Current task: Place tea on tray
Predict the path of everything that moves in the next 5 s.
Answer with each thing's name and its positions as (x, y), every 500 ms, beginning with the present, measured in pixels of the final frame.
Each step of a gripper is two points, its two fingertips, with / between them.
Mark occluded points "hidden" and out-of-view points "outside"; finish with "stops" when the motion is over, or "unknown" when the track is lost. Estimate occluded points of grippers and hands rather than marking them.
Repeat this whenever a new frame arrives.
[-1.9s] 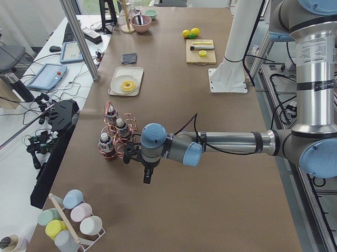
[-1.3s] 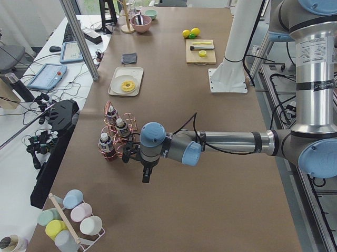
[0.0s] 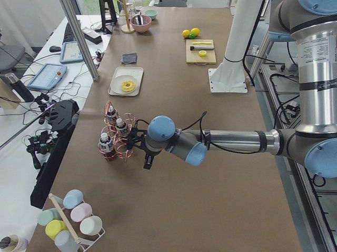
robot's left gripper: (148, 163)/(152, 145) (152, 149)/(157, 131) (154, 128)/(156, 113) (145, 121)/(147, 107) (135, 122)/(140, 110) (127, 122)/(133, 110) (117, 125)/(123, 113) (116, 126)/(121, 115) (117, 126)/(122, 116) (121, 126)/(125, 117) (118, 126)/(122, 118)

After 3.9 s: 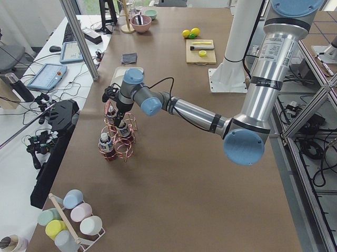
tea bottle with white cap: (124, 131) (124, 131) (124, 131) (124, 131) (124, 130) (124, 130) (121, 127) (121, 123) (126, 117) (138, 106) (151, 96)
robot's left gripper: (117, 126)/(122, 116) (121, 126)/(125, 117) (119, 126)/(123, 118) (117, 127)/(120, 119) (117, 126)/(121, 119) (117, 124)/(119, 119) (114, 119)/(116, 114) (112, 114)/(114, 109) (120, 111)/(122, 106) (123, 107)/(125, 102) (143, 92)/(145, 88)

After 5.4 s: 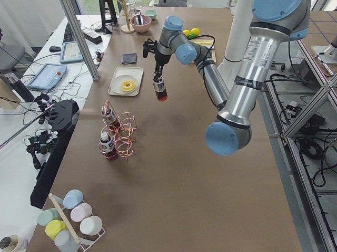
tea bottle with white cap: (160, 88) (164, 78) (169, 67) (169, 67) (169, 68) (169, 69) stops
robot's left gripper: (155, 80)/(156, 76) (166, 62)/(165, 58) (167, 56)/(167, 53) (168, 56)/(168, 53) (167, 58)/(167, 55) (168, 60)/(167, 57) (168, 60)/(168, 57) (168, 61)/(168, 58) (169, 62)/(168, 55) (166, 59)/(167, 51) (154, 69)/(156, 59)

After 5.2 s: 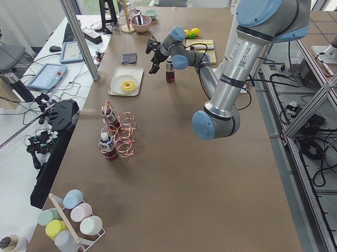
robot's left gripper: (151, 73)/(153, 63) (145, 79)/(148, 67) (145, 89)/(147, 77) (142, 121)/(148, 107) (142, 142)/(148, 127) (139, 163)/(147, 146) (140, 169)/(147, 152) (141, 171)/(148, 154) (142, 173)/(148, 155) (141, 175)/(147, 157) (139, 175)/(146, 157)
robot's right gripper: (162, 3)/outside (160, 3)/outside (158, 3)/outside (157, 9)/(156, 6) (159, 24)/(159, 21) (168, 38)/(169, 32) (173, 48)/(174, 42) (173, 56)/(174, 50) (172, 59)/(173, 52) (170, 61)/(171, 54) (169, 62)/(170, 55)

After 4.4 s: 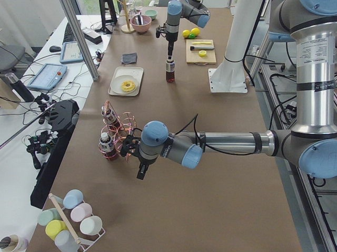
tea bottle with white cap: (170, 70) (169, 69) (167, 68) (163, 65) (151, 58) (133, 57) (130, 58) (130, 60) stops
robot's right gripper: (170, 61)/(171, 54) (169, 62)/(170, 55) (169, 61)/(170, 58) (164, 56)/(164, 53) (148, 48)/(149, 45) (130, 47)/(131, 45) (125, 50)/(126, 48) (125, 52)/(126, 50) (126, 54)/(127, 52) (125, 53)/(128, 48) (134, 43)/(137, 36)

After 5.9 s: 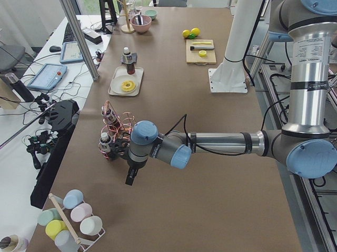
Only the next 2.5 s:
robot's right gripper: (154, 11)/(153, 4) (156, 7)/(156, 3) (158, 6)/(158, 1) (156, 4)/outside stops

